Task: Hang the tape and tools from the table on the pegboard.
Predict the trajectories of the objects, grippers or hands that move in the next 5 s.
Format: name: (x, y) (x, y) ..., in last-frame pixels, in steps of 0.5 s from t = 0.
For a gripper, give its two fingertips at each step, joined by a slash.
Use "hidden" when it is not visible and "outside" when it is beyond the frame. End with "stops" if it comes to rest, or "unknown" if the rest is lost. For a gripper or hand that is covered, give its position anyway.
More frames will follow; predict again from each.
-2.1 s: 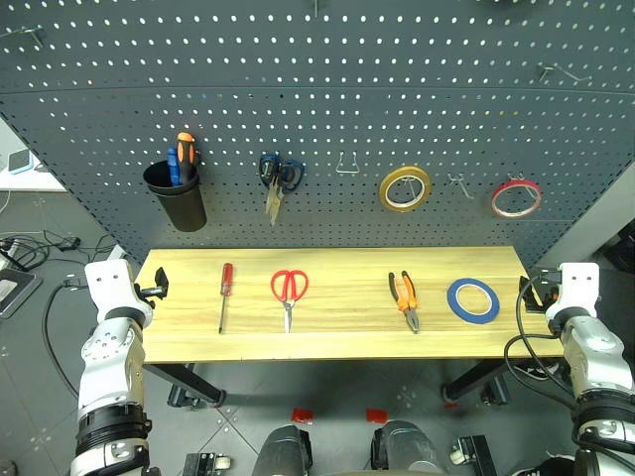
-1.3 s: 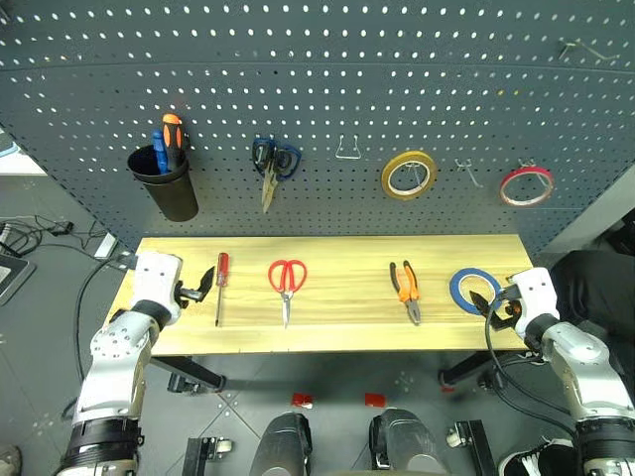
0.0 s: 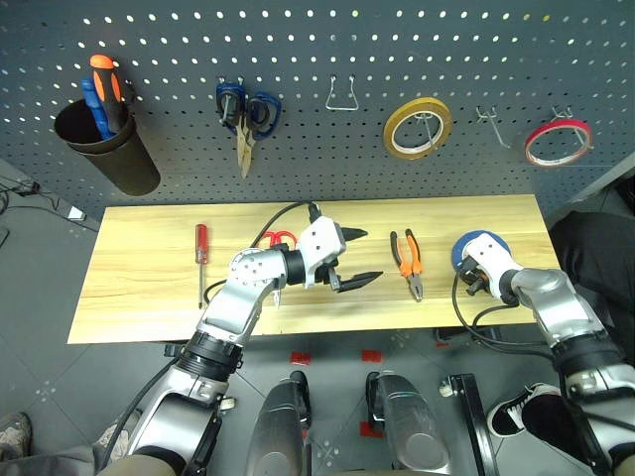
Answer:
blue tape roll: (481, 257) (499, 178) (506, 144) (487, 153) (479, 150) (473, 147) (477, 142) (482, 144) (481, 146) (480, 147) (493, 148)
orange-handled pliers: (409, 263) (409, 263) (409, 262) (407, 261) (405, 259) (400, 255) (387, 217) (330, 64) (315, 27) (337, 63) (346, 71)
left gripper: (384, 272)/(368, 233) (402, 215)/(374, 178) (401, 207)/(372, 169) (346, 253)/(330, 215) (297, 280)/(289, 242) (302, 276)/(292, 239) (298, 252)/(274, 222) (285, 206)/(243, 186) (299, 186)/(256, 165) (310, 184)/(269, 162) (302, 202)/(263, 183)
right gripper: (463, 275)/(473, 267) (463, 210)/(475, 201) (463, 186)/(483, 174) (421, 239)/(460, 221) (394, 269)/(419, 267) (396, 266)/(409, 264) (381, 230)/(397, 222) (313, 86)/(354, 57) (295, 51)/(336, 22) (323, 88)/(361, 60) (331, 116)/(375, 98)

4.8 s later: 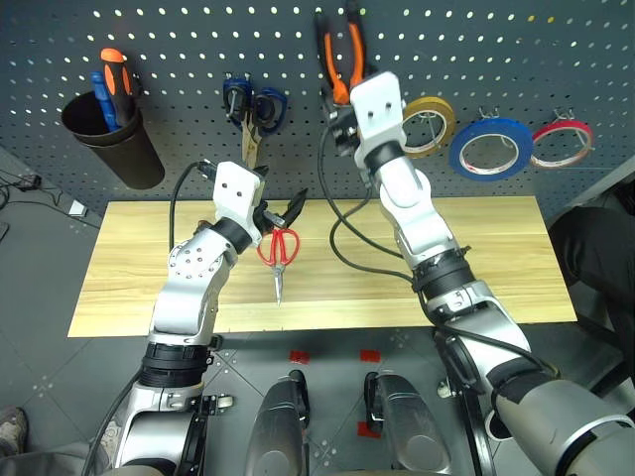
orange-handled pliers: (343, 67) (351, 76) stops
red-handled scissors: (278, 257) (278, 257) (278, 257) (279, 259) (279, 263) (275, 271) (274, 273) (274, 273) (275, 273) (276, 272) (271, 242)
left gripper: (308, 188)/(268, 166) (295, 222)/(255, 208) (290, 260)/(259, 254) (283, 272)/(265, 271) (276, 277)/(264, 275) (271, 284)/(262, 282) (272, 277)/(258, 274) (276, 295)/(254, 290) (274, 295)/(262, 291) (272, 293)/(265, 290) (266, 260)/(259, 257)
right gripper: (323, 91)/(365, 71) (341, 154)/(389, 137) (325, 237)/(358, 208) (320, 272)/(347, 239) (326, 277)/(352, 245) (328, 276)/(355, 245) (328, 280)/(354, 247) (329, 287)/(353, 253) (326, 311)/(345, 267) (326, 312)/(344, 266) (327, 301)/(347, 257)

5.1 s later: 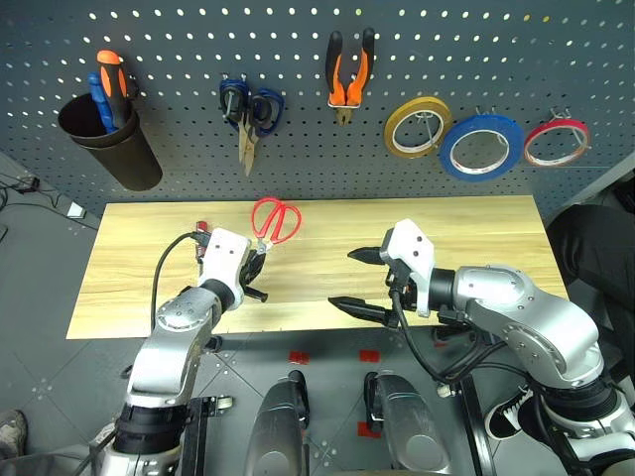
blue tape roll: (481, 147) (485, 148) (489, 148) (482, 148) (475, 147) (483, 138) (488, 129) (488, 127) (490, 135) (480, 148) (478, 154)
orange-handled pliers: (347, 77) (348, 77) (346, 78) (342, 78) (340, 78) (345, 63) (339, 50) (328, 50) (344, 57) (348, 74) (348, 84)
red-handled scissors: (270, 234) (261, 197) (228, 149) (235, 137) (239, 136) (238, 125) (226, 117) (213, 119) (232, 117) (242, 128) (245, 135)
red-handled screwdriver: (201, 257) (201, 257) (200, 258) hidden (197, 258) (195, 251) (187, 248) (174, 268) (149, 222) (79, 76) (79, 33)
left gripper: (265, 252)/(258, 249) (249, 227)/(241, 223) (221, 185)/(211, 181) (240, 210)/(211, 198) (217, 269)/(176, 262) (192, 250)/(154, 252) (195, 243)/(176, 243) (180, 264)/(171, 261) (162, 225)/(144, 218) (97, 87)/(71, 76) (92, 27)/(66, 23)
right gripper: (327, 298)/(347, 255) (328, 243)/(359, 196) (324, 208)/(357, 161) (313, 214)/(346, 165) (305, 264)/(331, 223) (273, 256)/(305, 215) (270, 259)/(302, 217) (279, 250)/(308, 205) (267, 220)/(301, 163) (261, 199)/(295, 140) (248, 176)/(288, 115)

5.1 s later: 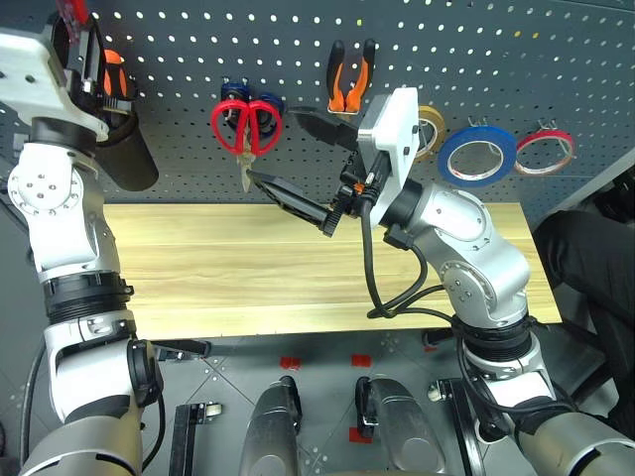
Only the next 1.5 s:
blue tape roll: (477, 156) (475, 162) (469, 170) (464, 179)
orange-handled pliers: (348, 86) (348, 97) (348, 110) (347, 123)
red-handled scissors: (245, 137) (250, 144) (258, 154) (263, 163)
red-handled screwdriver: (79, 25) (109, 77) (141, 109) (165, 134)
left gripper: (91, 15)/(65, 12) (127, 91)/(79, 86) (174, 169)/(126, 167) (200, 230)/(156, 231)
right gripper: (246, 172)/(287, 110) (281, 185)/(322, 137) (324, 202)/(367, 170) (376, 228)/(418, 213)

